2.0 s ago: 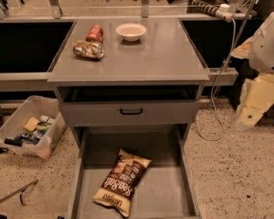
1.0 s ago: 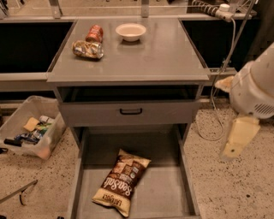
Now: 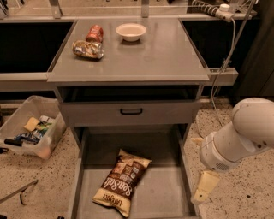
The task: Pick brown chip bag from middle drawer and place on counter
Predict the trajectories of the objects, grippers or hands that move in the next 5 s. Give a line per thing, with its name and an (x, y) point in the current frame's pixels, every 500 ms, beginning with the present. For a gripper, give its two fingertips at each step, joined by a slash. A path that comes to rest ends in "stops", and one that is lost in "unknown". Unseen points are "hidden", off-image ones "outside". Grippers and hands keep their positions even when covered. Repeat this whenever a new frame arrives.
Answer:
robot gripper: (191, 140)/(195, 202) (182, 145)/(189, 202) (162, 155)/(176, 207) (146, 163)/(166, 212) (140, 162)/(160, 213) (127, 165)/(149, 213) (114, 168)/(138, 214) (112, 163)/(134, 208) (113, 160)/(133, 202) (114, 158)/(131, 196) (114, 158)/(131, 195)

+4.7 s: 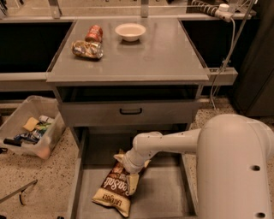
brown chip bag: (122, 181) (122, 181) (121, 180) (120, 180) (120, 179) (116, 178) (111, 175) (108, 173) (109, 172) (118, 152) (135, 137)
robot gripper: (114, 157)/(131, 194) (114, 158)/(131, 195) (110, 161)/(128, 198) (111, 164)/(128, 196) (112, 168)/(127, 194) (109, 168)/(122, 192) (104, 165)/(118, 189) (100, 162)/(116, 187) (101, 160)/(117, 186) (111, 139)/(127, 169) (129, 123)/(142, 157)

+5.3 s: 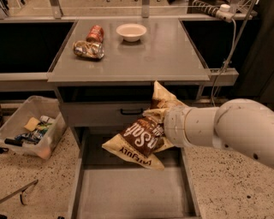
brown chip bag: (148, 129) (149, 98) (150, 67) (149, 37) (144, 28) (138, 26) (126, 22) (119, 25) (126, 35) (137, 46) (138, 49)
robot gripper: (144, 114)/(155, 150) (145, 84)/(155, 120) (146, 54)/(156, 90) (145, 24)/(154, 61) (141, 13)/(150, 50) (136, 12)/(144, 48) (125, 9)/(131, 43) (117, 12)/(124, 44) (123, 21)/(129, 52) (134, 32)/(137, 63) (137, 36)/(138, 65)

